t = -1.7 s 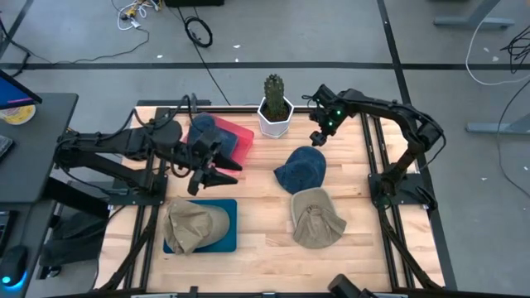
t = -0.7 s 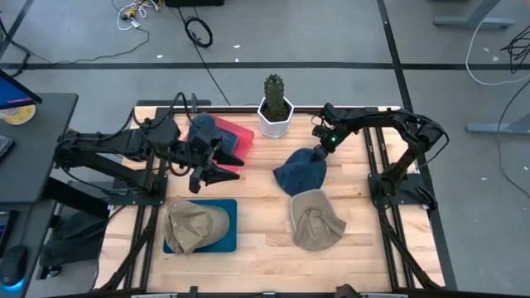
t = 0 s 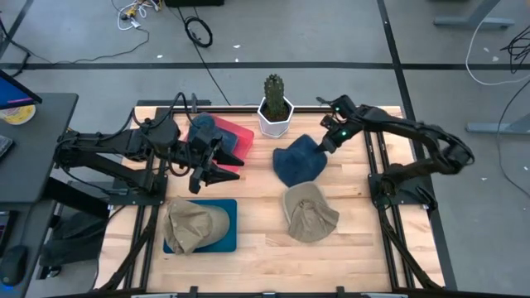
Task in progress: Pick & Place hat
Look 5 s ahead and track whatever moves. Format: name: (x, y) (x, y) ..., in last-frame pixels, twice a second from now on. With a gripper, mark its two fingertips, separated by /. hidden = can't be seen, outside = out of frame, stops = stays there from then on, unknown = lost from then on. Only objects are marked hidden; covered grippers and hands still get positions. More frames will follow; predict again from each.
blue denim cap: (300, 161) (301, 148) (301, 134) (310, 117) (305, 116) (297, 122) (294, 127) (291, 133) (289, 136) (271, 159) (262, 173)
robot's left gripper: (245, 164)/(240, 177) (245, 164)/(240, 176) (245, 161)/(241, 174) (244, 127)/(243, 133) (258, 123)/(257, 127) (271, 128)/(269, 133) (271, 129)/(269, 134) (271, 138)/(270, 138) (266, 155)/(265, 156) (265, 158)/(264, 159) (266, 174)/(265, 175)
robot's right gripper: (314, 151)/(315, 151) (324, 147)/(324, 146) (333, 133)/(333, 132) (349, 118)/(349, 118) (341, 118)/(341, 118) (328, 123)/(328, 123) (318, 129)/(318, 128) (318, 130)/(317, 130) (317, 134)/(317, 133) (321, 135)/(316, 131) (338, 142)/(326, 136)

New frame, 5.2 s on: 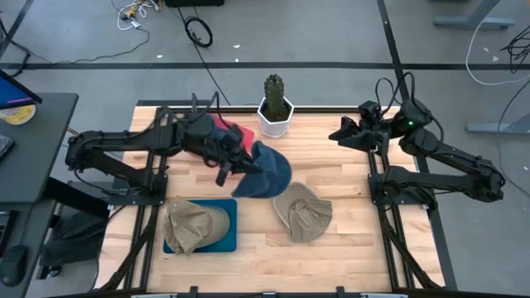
blue denim cap: (264, 172) (244, 151) (223, 129) (216, 134) (220, 139) stops
robot's left gripper: (263, 169)/(262, 170) (234, 137)/(234, 139) (222, 120)/(223, 122) (224, 132)/(224, 133) (221, 131)/(221, 132) (213, 118)/(213, 119) (217, 124)/(218, 125) (216, 121)/(217, 122) (211, 122)/(212, 123) (209, 126)/(210, 126) (205, 130)/(206, 130)
robot's right gripper: (338, 143)/(329, 137) (328, 148)/(327, 148) (311, 151)/(311, 151) stops

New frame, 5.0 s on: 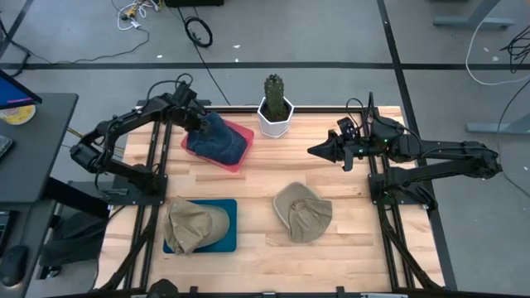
beige cap: (304, 213) (304, 213) (304, 213) (304, 213) (304, 213) (304, 213) (304, 213) (303, 213) (300, 214) (295, 207) (296, 183)
robot's left gripper: (205, 130)/(206, 130) (205, 126)/(211, 128) (200, 108)/(209, 112) (217, 121)/(220, 128) (233, 140)/(233, 149) (246, 149)/(245, 159) (251, 150)/(250, 159) (253, 148)/(252, 158) (253, 148)/(252, 158) (254, 148)/(252, 159) (251, 154)/(247, 172)
robot's right gripper: (308, 151)/(308, 151) (308, 152)/(307, 151) (309, 153)/(309, 151) (327, 173)/(328, 172) (333, 194)/(338, 192) (320, 199)/(328, 196) (320, 204)/(325, 198) (313, 208)/(319, 202) (312, 207)/(313, 206) (305, 205)/(305, 205) (308, 179)/(308, 179)

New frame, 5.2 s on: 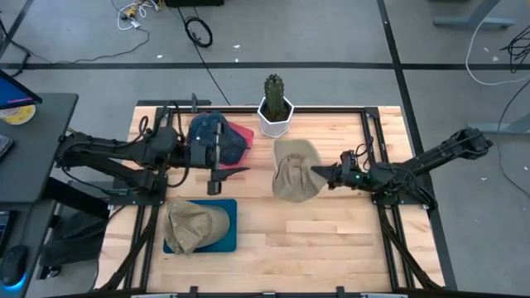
beige cap: (298, 171) (299, 157) (299, 146) (299, 142) (298, 143) (299, 145) (300, 149) (301, 152) (289, 144) (275, 138) (266, 154)
robot's left gripper: (251, 150)/(250, 168) (252, 150)/(254, 166) (277, 156)/(274, 165) (291, 164)/(283, 169) (299, 158)/(291, 163) (298, 151)/(293, 155) (296, 154)/(296, 154) (297, 152)/(297, 152) (291, 138)/(291, 139) (267, 121)/(267, 121) (263, 138)/(263, 138)
robot's right gripper: (311, 169)/(311, 169) (315, 154)/(315, 154) (314, 146)/(314, 146) (314, 142)/(314, 142) (314, 143)/(313, 143) (313, 143)/(313, 143) (313, 144)/(313, 144) (313, 145)/(311, 148) (323, 140)/(318, 146) (337, 138)/(331, 142) (334, 148)/(329, 149)

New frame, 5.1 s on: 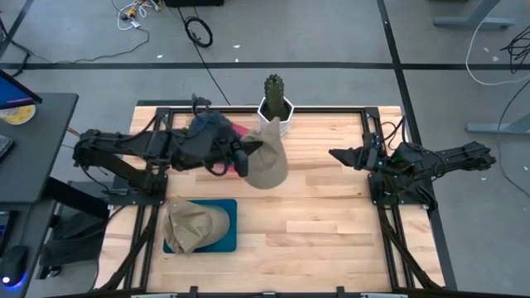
beige cap: (264, 157) (254, 161) (257, 174) (254, 179) (251, 184) (247, 191) (243, 199) (233, 200) (221, 210) (218, 202) (241, 180)
robot's left gripper: (262, 142)/(262, 142) (247, 145)/(247, 145) (252, 164)/(252, 164) (255, 170)/(255, 170) (252, 176)/(252, 176) (248, 182)/(248, 182) (242, 191)/(242, 191) (236, 195)/(236, 195) (219, 206)/(219, 206) (213, 200)/(213, 200) (221, 165)/(221, 165)
robot's right gripper: (333, 151)/(329, 151) (328, 164)/(326, 164) (328, 166)/(326, 164) (328, 166)/(326, 164) (328, 166)/(326, 163) (328, 166)/(326, 164) (329, 168)/(326, 166) (330, 165)/(326, 166) (324, 154)/(319, 159) (317, 153)/(310, 158) (308, 170)/(303, 173)

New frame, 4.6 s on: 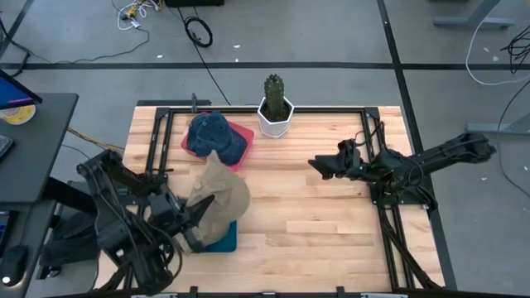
beige cap: (218, 199) (247, 175) (279, 150) (291, 145) (295, 146) (297, 144) (298, 145) (295, 160) (292, 174) (292, 184) (274, 193)
robot's left gripper: (214, 195)/(214, 195) (226, 162)/(226, 162) (277, 142)/(277, 142) (291, 136)/(291, 136) (291, 137)/(291, 137) (297, 138)/(298, 139) (287, 154)/(299, 167) (292, 179)/(301, 188) (292, 189)/(297, 195) (292, 191)/(293, 191) (279, 201)/(279, 202)
robot's right gripper: (315, 157)/(308, 161) (309, 170)/(303, 172) (316, 172)/(307, 172) (321, 161)/(312, 159) (324, 153)/(317, 152) (322, 154)/(322, 154) (327, 156)/(327, 156) (321, 178)/(321, 178) (318, 181)/(318, 181) (323, 185)/(319, 183) (342, 201)/(322, 199)

